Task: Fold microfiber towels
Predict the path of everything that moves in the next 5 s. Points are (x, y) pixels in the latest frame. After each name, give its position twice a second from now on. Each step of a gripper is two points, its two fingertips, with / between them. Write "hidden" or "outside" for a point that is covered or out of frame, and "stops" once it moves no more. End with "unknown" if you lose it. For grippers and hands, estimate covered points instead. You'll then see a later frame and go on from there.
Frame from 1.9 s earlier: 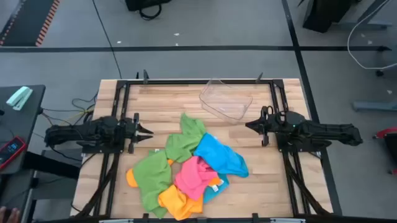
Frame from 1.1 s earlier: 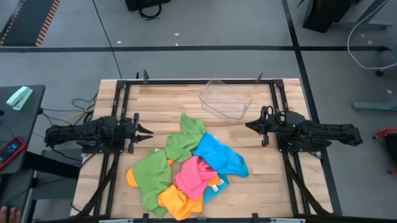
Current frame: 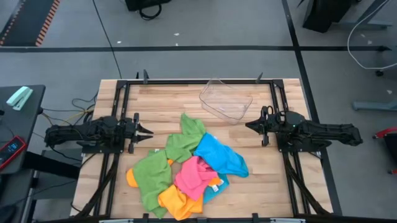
robot's right gripper: (245, 125)/(245, 124) (245, 125)/(245, 124) (245, 125)/(245, 124) (245, 125)/(245, 124) (245, 125)/(245, 124) (246, 123)/(246, 122) (246, 131)/(245, 130) (247, 134)/(247, 133) (244, 137)/(244, 136) (242, 141)/(242, 140) (241, 145)/(241, 144)

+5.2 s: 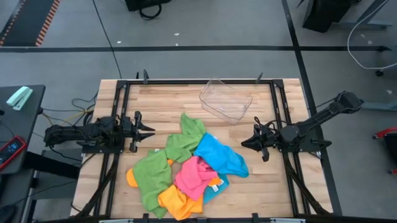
robot's left gripper: (156, 131)/(155, 134) (155, 129)/(154, 132) (157, 131)/(156, 135) (160, 133)/(159, 139) (163, 136)/(162, 143) (162, 144)/(161, 149) (161, 146)/(161, 151) (162, 145)/(161, 150) (164, 141)/(163, 147) (173, 135)/(173, 141) (189, 142)/(188, 149)
robot's right gripper: (240, 144)/(240, 143) (237, 146)/(237, 145) (226, 154)/(226, 153) (216, 154)/(216, 153) (204, 150)/(204, 148) (190, 154)/(190, 148) (185, 155)/(184, 150) (187, 155)/(186, 153) (191, 149)/(191, 149) (197, 163)/(197, 163) (192, 162)/(192, 162)

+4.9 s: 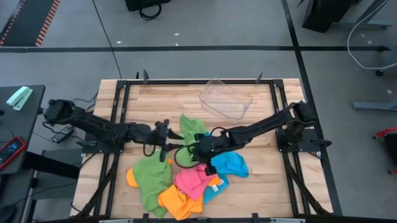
green microfiber towel: (190, 140) (192, 144) (193, 149) (194, 152) (194, 152) (194, 152) (194, 152) (194, 148) (196, 139) (197, 122) (195, 108)
robot's left gripper: (186, 140)/(185, 147) (196, 152)/(194, 159) (193, 163)/(190, 169) (197, 161)/(195, 168) (195, 148)/(194, 155) (193, 148)/(192, 155) (192, 154)/(192, 155) (190, 144)/(190, 145) (185, 128)/(185, 129) (180, 97)/(181, 98) (180, 88)/(181, 90)
robot's right gripper: (192, 162)/(192, 161) (197, 175)/(197, 174) (209, 186)/(209, 186) (216, 194)/(216, 194) (215, 192)/(214, 192) (213, 193)/(213, 192) (214, 192)/(213, 192) (213, 169)/(213, 169) (215, 144)/(215, 143) (220, 114)/(220, 113) (224, 97)/(224, 97)

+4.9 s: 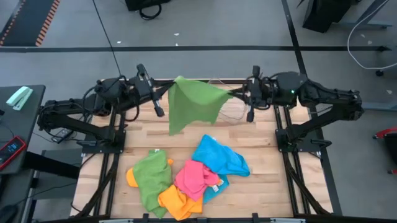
green microfiber towel: (194, 103) (200, 131) (201, 149) (200, 151) (199, 148) (199, 145) stops
robot's left gripper: (177, 82)/(177, 82) (187, 130)/(187, 131) (185, 167)/(184, 168) (182, 160)/(182, 160) (180, 140)/(180, 141) (178, 129)/(178, 130) (177, 128)/(178, 133) (178, 146)/(176, 153) (181, 154)/(178, 163) (180, 154)/(177, 163) (179, 158)/(177, 166)
robot's right gripper: (226, 93)/(226, 93) (223, 139)/(222, 138) (222, 175)/(221, 174) (216, 165)/(216, 165) (211, 142)/(211, 142) (211, 126)/(211, 126) (212, 125)/(212, 121) (213, 125)/(213, 118) (210, 134)/(209, 127) (210, 141)/(209, 134) (209, 141)/(208, 134)

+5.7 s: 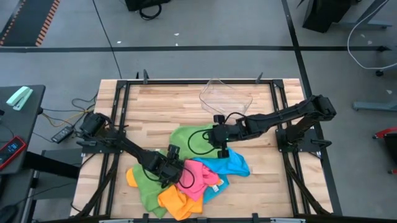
robot's left gripper: (178, 159)/(176, 166) (177, 160)/(176, 161) (182, 154)/(181, 155) (180, 147)/(180, 148) (180, 143)/(180, 144) (180, 143)/(180, 144) (178, 143)/(178, 144) (177, 144)/(177, 146) (174, 146)/(174, 147) (175, 152)/(175, 155) (176, 157)/(177, 166)
robot's right gripper: (209, 143)/(208, 136) (206, 154)/(205, 147) (206, 154)/(204, 147) (205, 156)/(204, 146) (205, 154)/(205, 144) (202, 156)/(202, 147) (213, 149)/(213, 141) (219, 149)/(219, 144) (220, 148)/(220, 148) (222, 145)/(222, 145) (218, 139)/(218, 139)

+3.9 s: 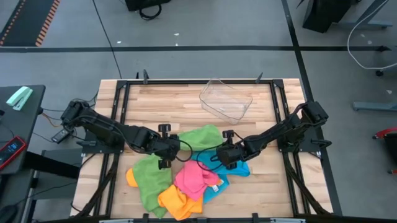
robot's left gripper: (175, 146)/(175, 147) (174, 151)/(174, 152) (175, 157)/(175, 165) (185, 147)/(188, 158) (197, 139)/(202, 150) (202, 139)/(206, 150) (193, 144)/(196, 151) (185, 153)/(186, 159) (180, 157)/(180, 162) (176, 158)/(176, 160) (171, 150)/(171, 150)
robot's right gripper: (221, 149)/(221, 148) (222, 146)/(222, 146) (218, 139)/(218, 139) (217, 139)/(217, 139) (215, 137)/(215, 137) stops

